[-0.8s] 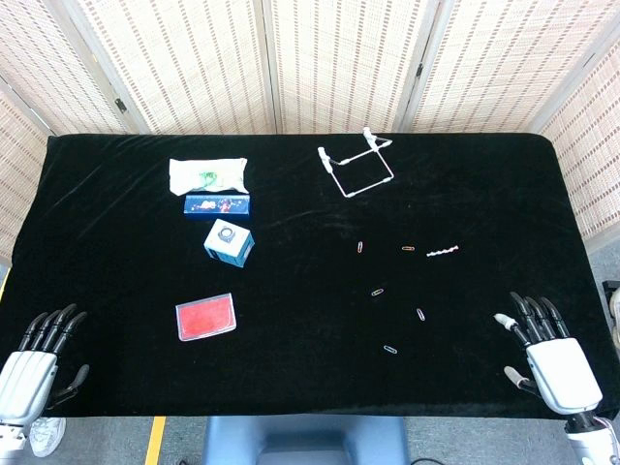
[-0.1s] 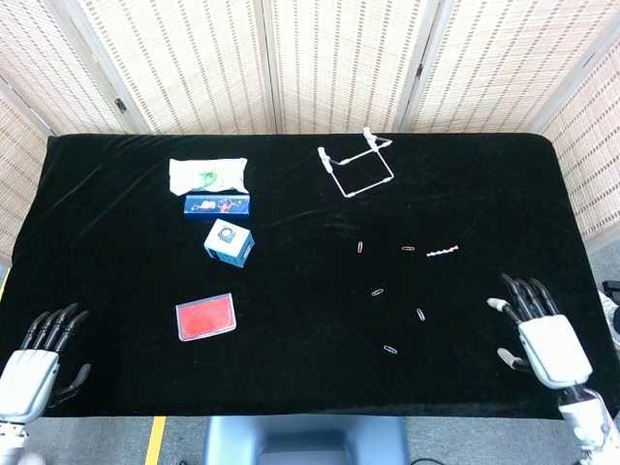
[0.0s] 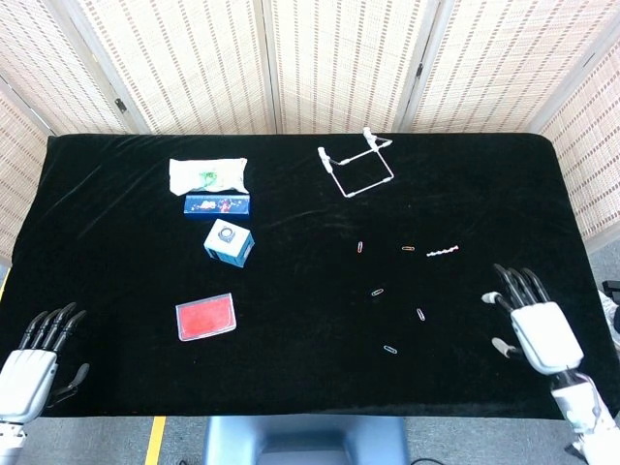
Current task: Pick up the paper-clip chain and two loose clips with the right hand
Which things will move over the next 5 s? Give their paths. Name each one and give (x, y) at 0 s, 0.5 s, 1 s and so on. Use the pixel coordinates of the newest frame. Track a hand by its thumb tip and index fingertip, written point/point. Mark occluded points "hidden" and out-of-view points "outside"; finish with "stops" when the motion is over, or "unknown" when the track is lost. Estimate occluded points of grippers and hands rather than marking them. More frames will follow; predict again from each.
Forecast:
silver beaded chain: (443, 251) (443, 251) (443, 251) (443, 251) (443, 251) (442, 251) (442, 251) (444, 248) (447, 242) (449, 238) (445, 236)
left robot hand: (86, 365)/(84, 312) (83, 366)/(81, 312) (79, 366)/(77, 311) (78, 365)/(74, 310) (76, 364)/(73, 310) (73, 363)/(69, 308) stops
right robot hand: (494, 340)/(484, 298) (463, 290)/(459, 270) (445, 273)/(441, 257) (439, 265)/(436, 251) (436, 260)/(433, 247) (433, 258)/(431, 247) (431, 256)/(430, 247) (432, 253)/(431, 245) (435, 247)/(434, 239) (437, 243)/(436, 234) (433, 242)/(432, 233)

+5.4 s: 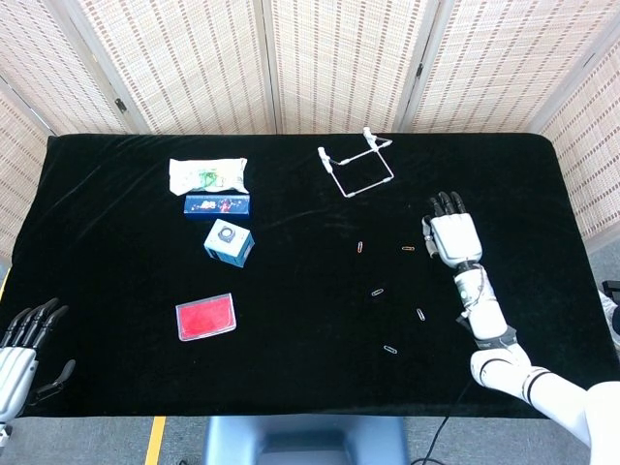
silver beaded chain: (440, 235) (424, 243) (412, 243) (392, 243) (375, 242) (381, 241) (429, 257) (478, 287) (501, 304) (495, 306) (489, 311)
orange paper clip: (408, 248) (409, 248) (400, 247) (379, 248) (362, 247) (368, 245) (416, 257) (465, 284) (488, 305) (490, 315) (495, 326)
pinkish paper clip: (359, 247) (359, 247) (359, 247) (359, 247) (358, 247) (367, 245) (416, 256) (465, 283) (489, 304) (489, 315) (491, 327)
left robot hand: (74, 361)/(67, 307) (70, 361)/(65, 307) (69, 361)/(63, 307) (66, 361)/(60, 306) (61, 362)/(53, 306) (62, 362)/(56, 306) (75, 360)/(71, 306) (83, 360)/(81, 306) stops
right robot hand: (428, 241)/(427, 233) (415, 248)/(413, 241) (404, 248)/(403, 241) (385, 249)/(384, 241) (367, 248)/(366, 241) (373, 247)/(372, 239) (427, 262)/(426, 254) (479, 292)/(478, 283) (502, 308)/(500, 299) (502, 309)/(500, 283) (507, 316)/(506, 263)

